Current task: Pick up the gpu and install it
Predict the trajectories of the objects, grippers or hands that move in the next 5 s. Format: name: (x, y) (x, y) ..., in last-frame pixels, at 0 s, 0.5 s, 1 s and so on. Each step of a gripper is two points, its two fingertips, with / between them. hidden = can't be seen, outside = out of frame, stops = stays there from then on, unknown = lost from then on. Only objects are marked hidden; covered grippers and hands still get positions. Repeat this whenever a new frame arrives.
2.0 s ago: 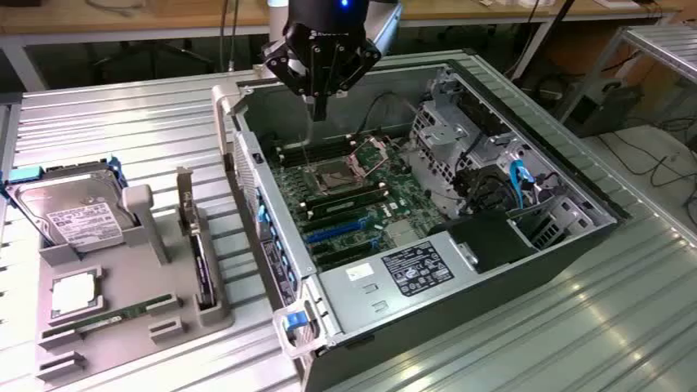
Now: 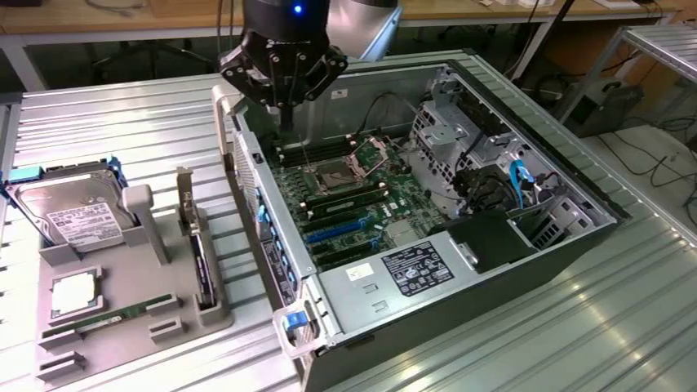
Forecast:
gripper: (286, 128)/(286, 128) (255, 140)/(255, 140) (230, 152)/(230, 152) (214, 163)/(213, 163) (203, 172)/(203, 172) (192, 182)/(192, 182) (192, 182)/(191, 182) (192, 182)/(191, 182) (192, 182)/(191, 182) (201, 181)/(182, 184) (206, 186)/(179, 190)

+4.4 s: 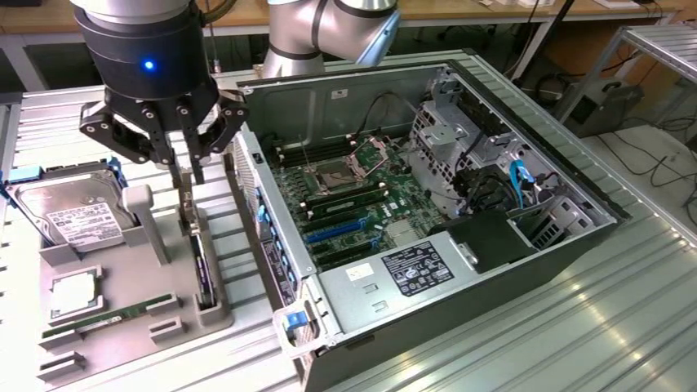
gripper: (198, 182)/(185, 184) (206, 184)/(179, 189) (206, 192)/(180, 196) (204, 198)/(179, 203) (202, 204)/(177, 209) (202, 210)/(177, 215) (203, 215)/(178, 220) (203, 220)/(179, 225) (204, 225)/(180, 230) (205, 229)/(181, 234) (206, 234)/(183, 239)

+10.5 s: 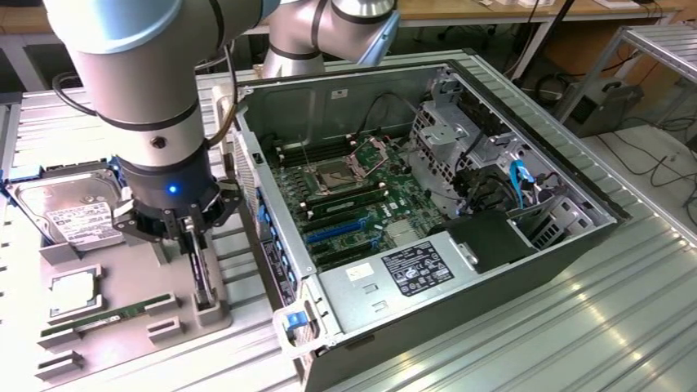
graphics card: (194, 244) (192, 236) (191, 228) (191, 217) (192, 205) (194, 190) (205, 173) (221, 158) (249, 150) (278, 145) (309, 144)
gripper: (201, 248)/(188, 252) (200, 241)/(186, 245) (198, 232)/(184, 236) (199, 219)/(183, 223) (200, 205)/(184, 208) (202, 188)/(186, 192) (212, 166)/(195, 169) (235, 148)/(217, 151) (266, 137)/(248, 140) (291, 132)/(275, 135) (313, 128)/(297, 131)

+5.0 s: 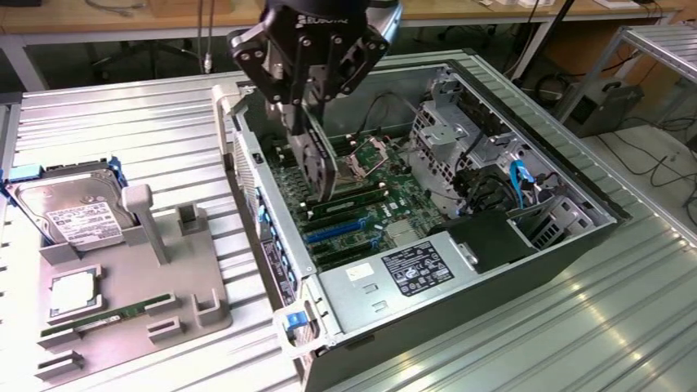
graphics card: (309, 144) (330, 143) (347, 142) (360, 142) (373, 141) (386, 141) (395, 141) stops
gripper: (313, 128)/(297, 131) (333, 127)/(318, 129) (350, 128)/(337, 131) (368, 129)/(355, 132) (381, 128)/(369, 131) (395, 129)/(383, 131) (404, 131)/(393, 133) stops

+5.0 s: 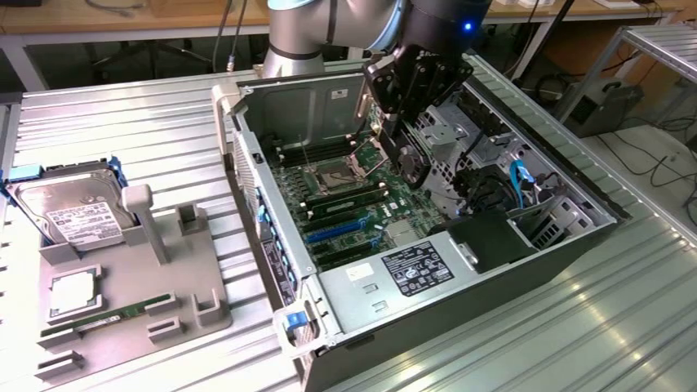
graphics card: (396, 142) (396, 142) (396, 142) (396, 141) (394, 140) (391, 139) (388, 140) (386, 142) (385, 145) (383, 148) (382, 151)
gripper: (404, 131)/(393, 133) (404, 131)/(393, 133) (404, 131)/(393, 133) (404, 131)/(393, 133) (402, 132)/(393, 136) (402, 133)/(393, 137) (400, 134)/(393, 140) (399, 136)/(393, 142) (398, 138)/(393, 145) (396, 141)/(392, 149) (395, 145)/(392, 153)

